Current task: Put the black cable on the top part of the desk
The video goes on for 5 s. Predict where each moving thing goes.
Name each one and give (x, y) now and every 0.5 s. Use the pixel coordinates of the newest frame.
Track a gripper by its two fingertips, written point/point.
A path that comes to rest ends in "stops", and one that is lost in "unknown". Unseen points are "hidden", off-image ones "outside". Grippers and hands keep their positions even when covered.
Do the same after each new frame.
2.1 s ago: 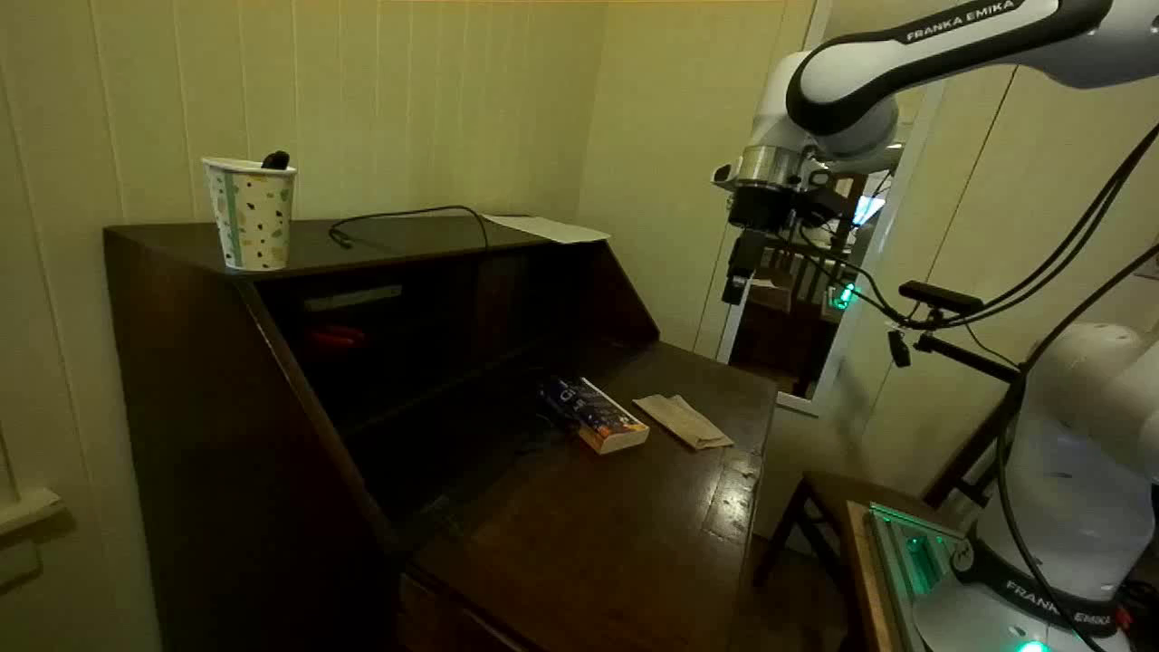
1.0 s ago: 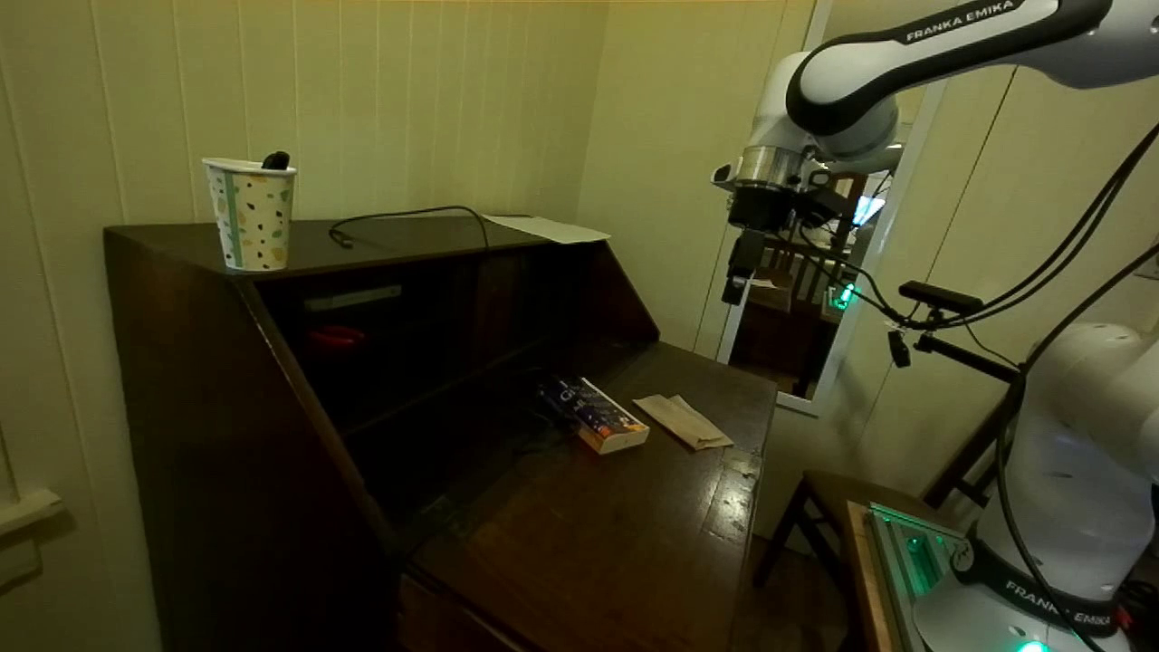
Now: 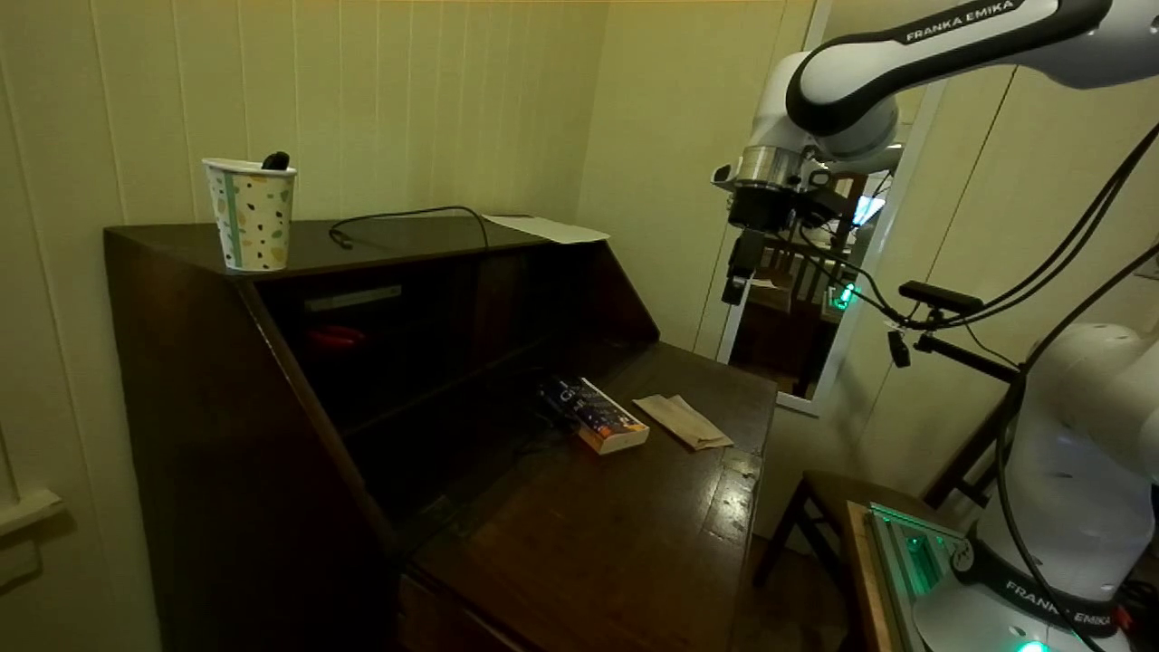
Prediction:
gripper: (729, 302)/(731, 304) (729, 302)/(731, 304) (729, 302)/(731, 304) (729, 302)/(731, 304) (701, 302)/(702, 309) (652, 305)/(651, 318) (617, 326)/(616, 342) (609, 326)/(607, 342) (578, 350)/(581, 374) (594, 380)/(612, 404) (592, 384)/(611, 408)

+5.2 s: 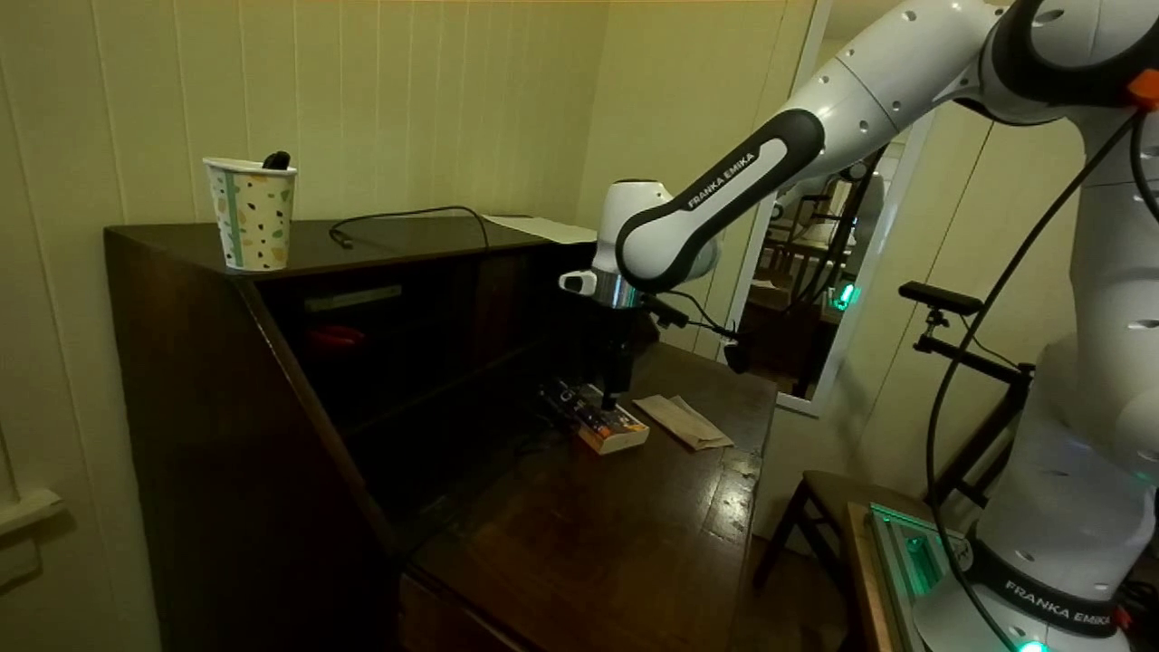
black cable: (493, 344) (493, 344) (493, 344) (493, 344) (493, 344) (493, 343) (495, 331) (501, 308) (513, 272) (516, 239) (504, 169)
gripper: (589, 383)/(608, 407) (576, 380)/(592, 405) (565, 391)/(580, 418) (553, 403)/(569, 429) (547, 415)/(559, 434) (549, 420)/(552, 425) (549, 411)/(551, 415) (569, 344)/(571, 348) (589, 266)/(591, 270) (594, 256)/(596, 260) (562, 147)/(562, 152)

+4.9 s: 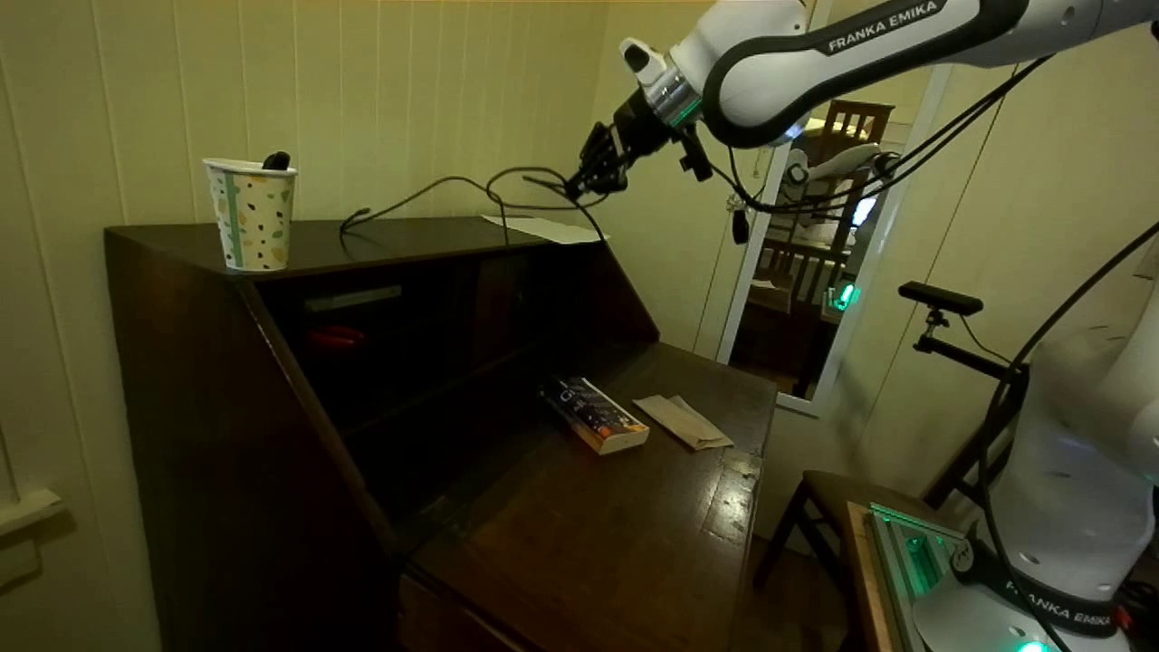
black cable: (507, 203) (496, 118) (474, 108) (446, 117) (431, 131) (420, 146) (404, 159) (398, 161) (387, 178) (373, 204) (362, 223)
gripper: (569, 189)/(569, 194) (542, 69)/(540, 73) (522, 68)/(520, 72) (429, 40)/(426, 41) (415, 43)/(412, 45) (394, 79)/(391, 79) (373, 107)/(369, 107) (370, 104)/(367, 105) (353, 125)/(350, 125) (355, 153)/(349, 152) (376, 140)/(355, 135)

